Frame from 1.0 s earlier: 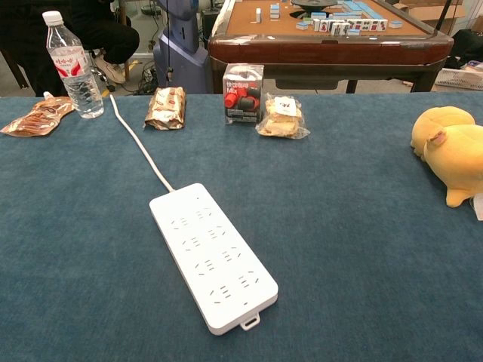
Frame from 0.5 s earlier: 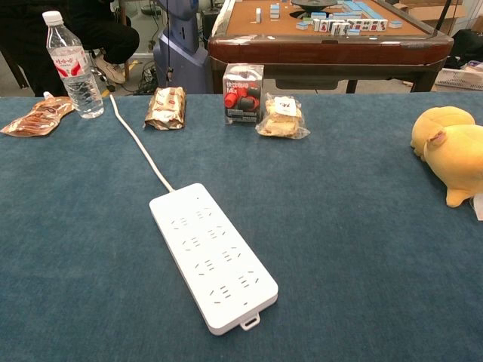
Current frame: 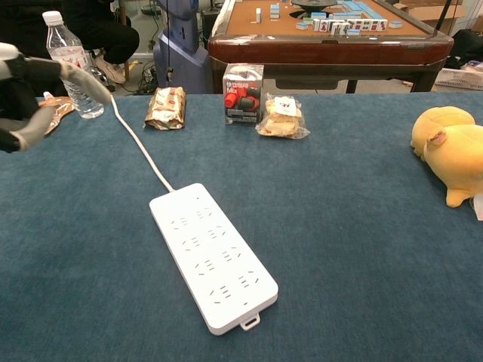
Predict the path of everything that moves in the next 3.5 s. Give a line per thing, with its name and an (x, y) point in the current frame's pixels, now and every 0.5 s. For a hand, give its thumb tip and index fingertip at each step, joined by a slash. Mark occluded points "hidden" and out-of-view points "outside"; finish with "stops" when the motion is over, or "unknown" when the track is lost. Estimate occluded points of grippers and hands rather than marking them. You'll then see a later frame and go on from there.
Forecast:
robot hand: (52, 108)/(109, 102) (149, 147)/(196, 143) (168, 188)/(210, 183) (168, 200)/(207, 195) (158, 206)/(194, 201) (154, 208)/(189, 204) (144, 207)/(181, 202) (72, 142)/(119, 126)

